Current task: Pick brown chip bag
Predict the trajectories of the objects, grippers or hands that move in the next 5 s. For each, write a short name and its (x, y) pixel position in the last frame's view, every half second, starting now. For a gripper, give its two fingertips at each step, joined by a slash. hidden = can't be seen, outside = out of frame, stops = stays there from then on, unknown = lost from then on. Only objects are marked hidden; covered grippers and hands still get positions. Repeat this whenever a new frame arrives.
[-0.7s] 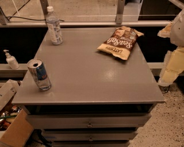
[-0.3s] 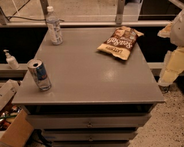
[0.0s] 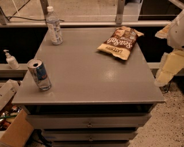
brown chip bag: (120, 43) (120, 43) (120, 43) (120, 43) (120, 43) (121, 42) (122, 39) (123, 39) (124, 39) (124, 38) (120, 35)
robot gripper: (158, 84)/(156, 35) (140, 80)/(144, 38) (125, 74)/(133, 38) (112, 66)/(123, 37) (108, 60)/(118, 38) (110, 55)/(117, 39) (113, 50)/(118, 42) (116, 49)/(119, 43) (118, 48)/(120, 44) (118, 44)/(119, 41) (113, 32)/(114, 30)

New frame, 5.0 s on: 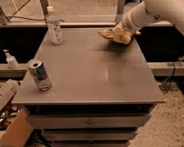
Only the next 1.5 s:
brown chip bag: (120, 35) (116, 29) (112, 23) (109, 20)
robot gripper: (113, 32)/(114, 30) (112, 22)/(113, 20) (111, 12)/(112, 9) (110, 5)/(112, 2)

